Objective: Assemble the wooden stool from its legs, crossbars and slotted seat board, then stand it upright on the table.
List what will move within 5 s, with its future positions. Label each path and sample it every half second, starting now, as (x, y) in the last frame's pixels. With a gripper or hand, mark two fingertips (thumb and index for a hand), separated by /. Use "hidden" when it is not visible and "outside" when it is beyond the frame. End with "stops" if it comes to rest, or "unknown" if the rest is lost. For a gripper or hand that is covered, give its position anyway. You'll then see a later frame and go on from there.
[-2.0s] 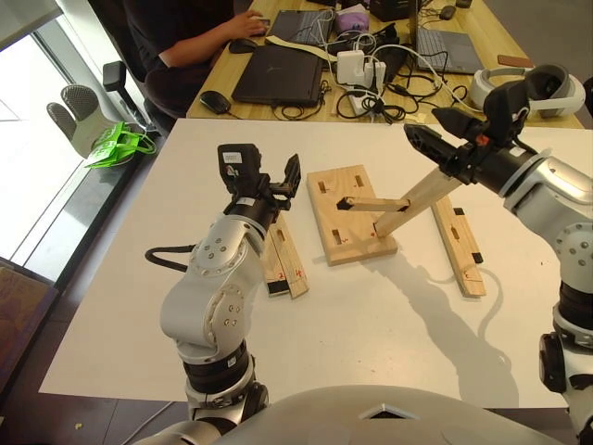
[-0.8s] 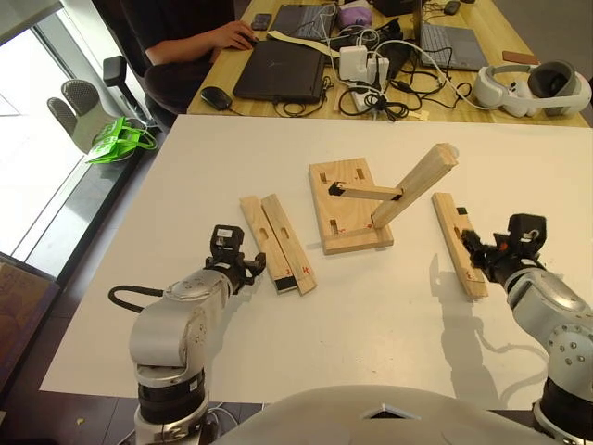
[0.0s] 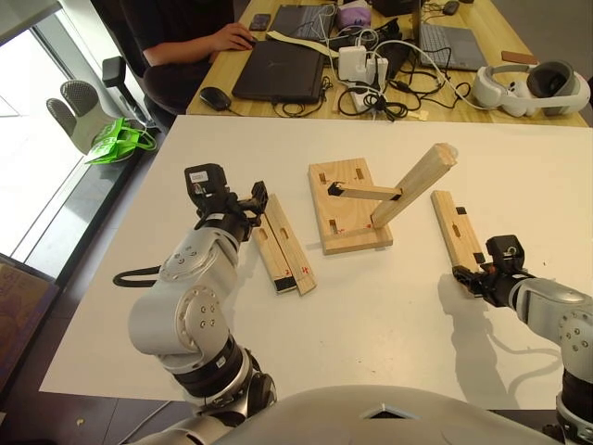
wooden leg marked 3: (457, 242) (456, 242) (455, 242) (453, 216) (451, 173) (448, 130) (458, 65) (441, 34) (406, 26) (368, 23) (325, 19)
left gripper: (222, 184)/(261, 183) (223, 185)/(261, 183) (223, 185)/(261, 183) (221, 183)/(259, 181) (217, 179)/(256, 176) (213, 174)/(253, 171) (205, 141)/(250, 135) (206, 123)/(256, 114) (186, 105)/(236, 88) (176, 34)/(224, 20) (209, 6)/(251, 16)
right gripper: (453, 270)/(485, 266) (450, 271)/(480, 268) (448, 273)/(474, 269) (448, 242)/(471, 239) (450, 188)/(470, 189) (453, 135)/(469, 138) (468, 61)/(482, 67) (462, 16)/(479, 20) (437, 0)/(457, 1) (402, 0)/(424, 0) (379, 0)/(400, 0)
person's hand: (248, 32)/(257, 41) (248, 32)/(257, 41) (248, 32)/(257, 41) (248, 31)/(256, 40) (248, 29)/(256, 39) (247, 28)/(256, 37) (247, 27)/(256, 37) (247, 26)/(255, 35) (245, 23)/(254, 32) stops

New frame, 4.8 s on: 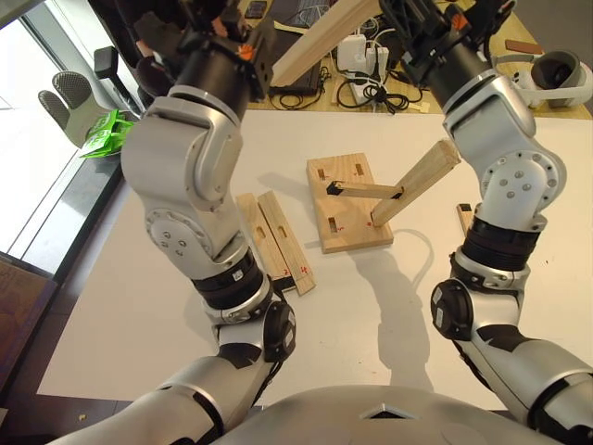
wooden leg marked 3: (337, 23) (307, 12) (289, 7) (320, 31) (346, 44) (360, 67) (352, 98) (283, 117) (214, 136) (229, 154) (264, 172)
left gripper: (190, 0)/(233, 0) (237, 14)/(276, 41) (273, 24)/(310, 73) (269, 17)/(310, 68) (263, 11)/(280, 53) (267, 26)/(267, 52) (284, 66)/(284, 77) (232, 81)/(244, 85) (180, 97)/(204, 94) (200, 116)/(225, 111) (239, 135)/(262, 131)
right gripper: (373, 0)/(395, 0) (387, 0)/(408, 0) (391, 0)/(410, 0) (353, 0)/(373, 0) (384, 22)/(405, 15) (415, 62)/(436, 47) (412, 112)/(438, 87) (464, 70)/(502, 60) (516, 27)/(566, 33) (491, 70)/(536, 76) (446, 134)/(483, 136)

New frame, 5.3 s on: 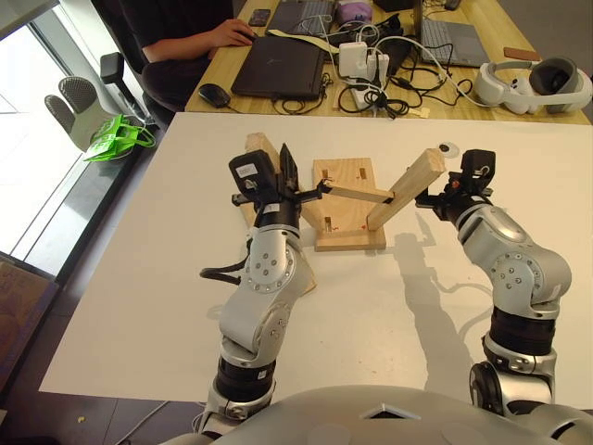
wooden leg marked 1: (407, 189) (407, 189) (407, 189) (405, 192) (402, 197) (401, 198) (401, 198) (400, 199) (400, 199) (399, 199) (404, 192)
wooden crossbar with black ends: (357, 192) (356, 192) (356, 192) (354, 193) (350, 196) (348, 197) (348, 197) (348, 198) (347, 198) (347, 198) (352, 194)
wooden leg marked 3: (285, 183) (285, 185) (285, 188) (290, 188) (297, 187) (296, 189) (296, 192) (292, 189) (291, 190) (291, 191) (300, 196)
left gripper: (262, 146)/(284, 143) (260, 151)/(282, 147) (258, 156)/(280, 151) (266, 156)/(287, 151) (280, 153)/(300, 150) (275, 149)/(299, 146) (270, 138)/(302, 132) (237, 110)/(273, 100) (228, 99)/(263, 88) stops
right gripper: (420, 172)/(451, 172) (419, 164)/(451, 167) (418, 156)/(451, 162) (435, 96)/(475, 100) (463, 0)/(514, 0) (409, 39)/(466, 47) (406, 49)/(464, 53) (428, 45)/(479, 54) (396, 210)/(414, 194) (368, 238)/(380, 216) (353, 204)/(369, 186)

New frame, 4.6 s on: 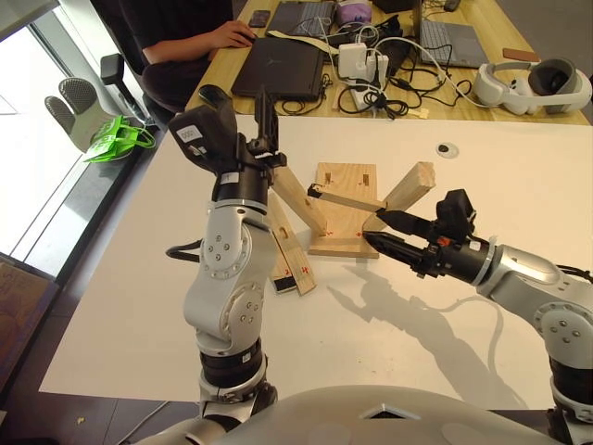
wooden leg marked 1: (399, 199) (405, 190) (409, 185) (409, 187) (410, 189) (412, 190) (415, 188) (417, 187) (413, 185) (410, 188) (414, 170)
wooden crossbar with black ends: (347, 198) (353, 193) (358, 191) (357, 195) (357, 197) (359, 197) (361, 197) (363, 197) (360, 197) (359, 201) (378, 191)
wooden leg marked 3: (291, 191) (302, 197) (309, 201) (309, 201) (309, 201) (311, 200) (314, 200) (316, 202) (310, 191) (309, 195) (347, 201)
left gripper: (228, 96)/(262, 85) (228, 95)/(263, 84) (231, 95)/(266, 83) (245, 86)/(280, 74) (213, 106)/(247, 93) (209, 125)/(245, 116) (237, 113)/(275, 108) (230, 106)/(269, 101) (217, 107)/(257, 100) (201, 103)/(242, 96) (278, 127)/(317, 121)
right gripper: (363, 235)/(376, 213) (350, 196)/(367, 179) (340, 170)/(361, 159) (336, 172)/(361, 164) (339, 178)/(363, 168) (342, 180)/(366, 167) (342, 144)/(371, 133) (329, 148)/(359, 139) (337, 86)/(372, 81) (334, 190)/(357, 175) (385, 84)/(421, 78)

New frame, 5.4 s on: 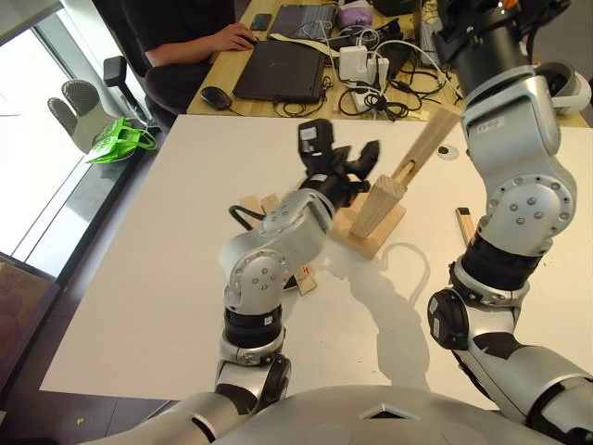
slotted wooden seat board: (353, 210) (343, 210) (350, 220) (349, 218) (346, 211) (336, 199) (303, 169) (297, 169) (311, 182) (325, 196) (336, 207)
wooden leg marked 1: (417, 155) (418, 151) (434, 167) (433, 164) (422, 151) (407, 132) (361, 96) (301, 83) (294, 96) (286, 109) (281, 119)
wooden crossbar with black ends: (393, 184) (395, 182) (402, 199) (402, 196) (402, 182) (395, 167) (362, 142) (323, 100) (323, 110) (324, 120) (324, 128)
wooden leg marked 3: (377, 207) (383, 208) (383, 222) (385, 222) (395, 209) (401, 198) (380, 180) (351, 108) (356, 111) (361, 113) (365, 115)
left gripper: (340, 146)/(377, 141) (251, 95)/(284, 80) (242, 91)/(274, 75) (170, 125)/(208, 113) (167, 126)/(203, 111) (165, 125)/(200, 108) (171, 123)/(205, 106) (194, 126)/(229, 115) (226, 138)/(262, 131) (259, 150)/(296, 146) (283, 158)/(321, 156)
right gripper: (426, 0)/(473, 0) (422, 0)/(468, 0) (352, 197)/(368, 181) outside outside (413, 49)/(451, 43) (355, 238)/(361, 209) (344, 211)/(355, 182) (384, 198)/(402, 180) (424, 185)/(450, 177) (457, 181)/(487, 181)

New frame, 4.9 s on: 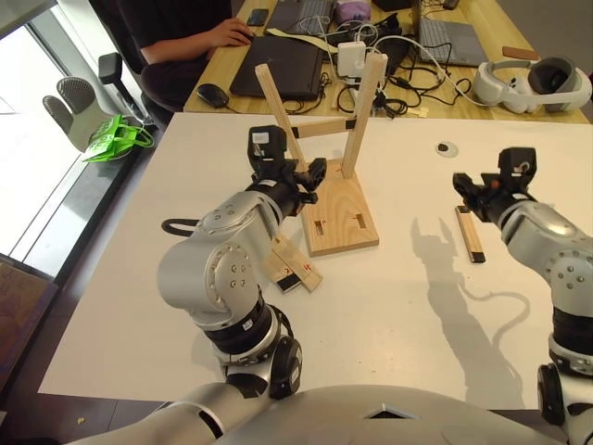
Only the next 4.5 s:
wooden crossbar with black ends: (471, 235) (471, 235) (471, 235) (451, 218) (404, 177) (356, 136) (331, 125) (323, 131) (317, 135) (326, 137)
left gripper: (285, 160)/(322, 159) (276, 151)/(313, 148) (266, 141)/(304, 138) (269, 123)/(300, 123) (290, 92)/(304, 102) (312, 61)/(309, 80) (326, 79)/(315, 97) (328, 111)/(318, 124) (320, 114)/(311, 127) (330, 119)/(320, 131)
right gripper: (456, 175)/(487, 175) (461, 205)/(486, 204) (465, 234)/(485, 232) (451, 238)/(468, 233) (410, 202)/(427, 193) (369, 166)/(387, 153) (348, 155)/(367, 140) (344, 162)/(363, 146) (341, 171)/(359, 153) (367, 166)/(384, 134)
person's hand: (246, 27)/(254, 36) (246, 27)/(255, 37) (247, 28)/(255, 37) (249, 24)/(257, 33) (252, 15)/(260, 25) (255, 6)/(263, 16) (256, 4)/(265, 14) (254, 8)/(262, 15) (248, 13)/(254, 11) (247, 13)/(254, 9)

